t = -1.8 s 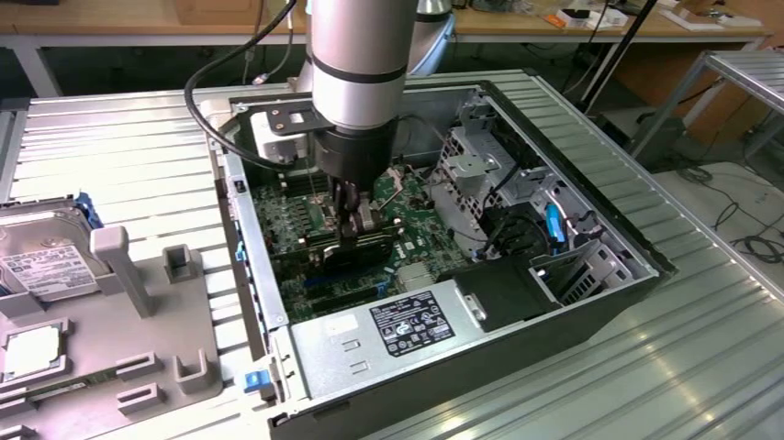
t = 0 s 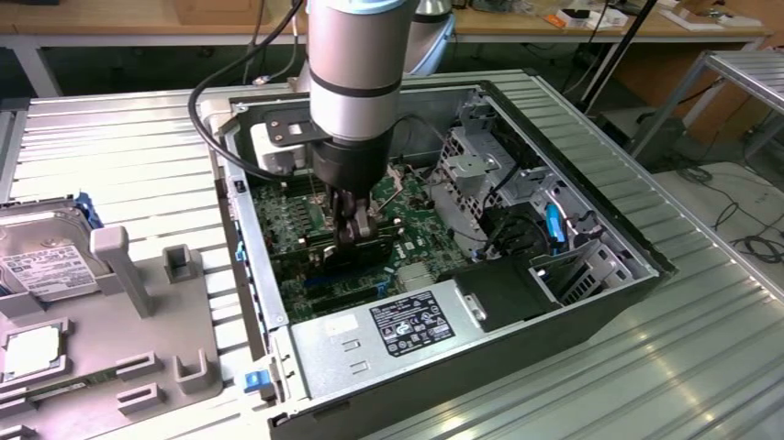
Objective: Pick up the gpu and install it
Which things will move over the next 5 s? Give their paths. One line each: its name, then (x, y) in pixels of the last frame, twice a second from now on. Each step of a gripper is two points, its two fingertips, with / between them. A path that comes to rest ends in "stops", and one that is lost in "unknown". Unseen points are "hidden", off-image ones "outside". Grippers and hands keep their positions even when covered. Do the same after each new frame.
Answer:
gripper: (344, 243)/(344, 243) (344, 244)/(344, 244) (344, 244)/(344, 245) (344, 246)/(344, 246) (344, 243)/(344, 243) (338, 235)/(338, 235) (319, 237)/(319, 237) (305, 237)/(305, 237) (293, 234)/(293, 234) (288, 233)/(288, 234) (281, 228)/(281, 228)

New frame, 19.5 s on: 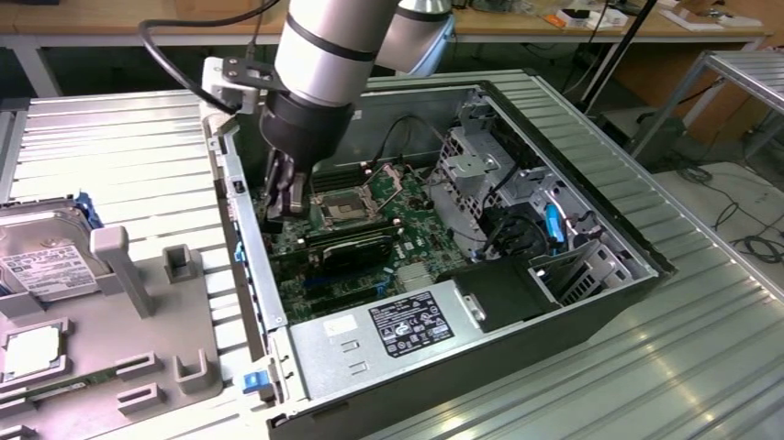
gripper: (271, 226)/(271, 226) (266, 223)/(266, 223) (267, 225)/(267, 226) (268, 229)/(268, 230) (269, 233)/(269, 233) (269, 235)/(269, 236) (272, 234)/(272, 234) (293, 229)/(293, 229) (316, 226)/(316, 227) (334, 225)/(335, 225) (350, 225)/(351, 225)

